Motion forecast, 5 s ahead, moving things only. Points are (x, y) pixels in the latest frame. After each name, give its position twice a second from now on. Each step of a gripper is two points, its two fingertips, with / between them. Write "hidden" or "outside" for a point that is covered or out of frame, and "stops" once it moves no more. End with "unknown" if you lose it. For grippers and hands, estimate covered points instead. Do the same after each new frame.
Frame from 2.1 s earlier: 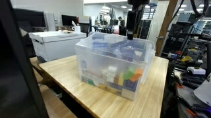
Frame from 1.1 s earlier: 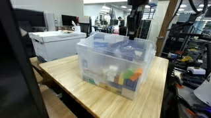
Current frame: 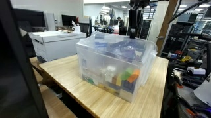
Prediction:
robot gripper: (132, 38)/(134, 38) (133, 39)/(135, 38) (135, 39)/(136, 39) (136, 42)/(137, 41) (136, 44)/(137, 42) (135, 43)/(137, 41) (134, 43)/(137, 41) (135, 43)/(137, 41) (137, 43)/(139, 42) (137, 42)/(139, 41) (137, 39)/(139, 39)

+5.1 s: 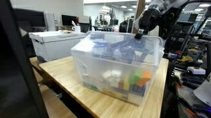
clear plastic storage bin: (117, 66) (116, 64) (114, 64) (111, 65) (108, 66) stops
robot gripper: (137, 39)/(138, 38) (135, 36)/(137, 36) (134, 35)/(136, 36) (132, 35)/(134, 36) (129, 34)/(131, 36) (122, 29)/(126, 35) (120, 27)/(125, 36) (125, 25)/(129, 35) (130, 25)/(132, 31) (133, 30)/(131, 30) (139, 38)/(128, 34)

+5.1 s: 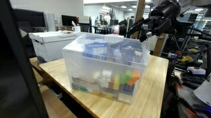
clear plastic storage bin: (107, 67) (107, 67) (107, 67) (108, 67) (110, 69) (111, 70) (111, 70) (112, 70) stops
robot gripper: (141, 41)/(127, 35) (141, 44)/(126, 36) (142, 45)/(125, 37) (144, 46)/(126, 37) (147, 48)/(128, 39) (147, 49)/(130, 39) (153, 54)/(133, 42) (163, 65)/(143, 49) (173, 76)/(154, 57) (165, 66)/(150, 49) (162, 57)/(150, 45)

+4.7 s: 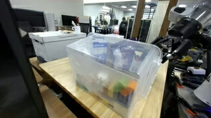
robot gripper: (162, 62)/(148, 46) (162, 55)/(150, 45) (158, 50)/(147, 43) (157, 52)/(146, 44) (156, 55)/(146, 46) (155, 58)/(146, 49) (157, 62)/(147, 53) (160, 66)/(149, 56) (160, 69)/(149, 60) (158, 72)/(148, 62) (158, 74)/(149, 65)

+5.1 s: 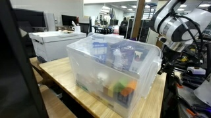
robot gripper: (158, 74)/(149, 65) (157, 73)/(148, 64) (154, 71)/(145, 62) (150, 67)/(142, 59) (142, 60)/(137, 51) (138, 52)/(134, 43) (140, 45)/(136, 33) (135, 38)/(134, 29) (131, 30)/(131, 26) (129, 25)/(129, 22) (127, 23)/(128, 19)

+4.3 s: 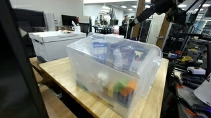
clear plastic storage bin: (113, 71) (113, 71) (113, 71) (113, 71) (113, 70) (114, 70) (114, 67) (113, 63) (114, 59) (116, 56) (118, 54)
blue cardboard box: (96, 54) (96, 54) (96, 54) (96, 54) (96, 54) (96, 54) (96, 54) (96, 54) (95, 53) (91, 51) (92, 51)
robot gripper: (130, 26)/(130, 24) (128, 24)/(128, 20) (126, 22)/(127, 17) (124, 21)/(125, 14) (123, 29)/(125, 25) (123, 38)/(125, 37) (120, 36)/(123, 37) (117, 33)/(122, 36) (115, 31)/(121, 35) (116, 31)/(121, 33) (117, 31)/(121, 33)

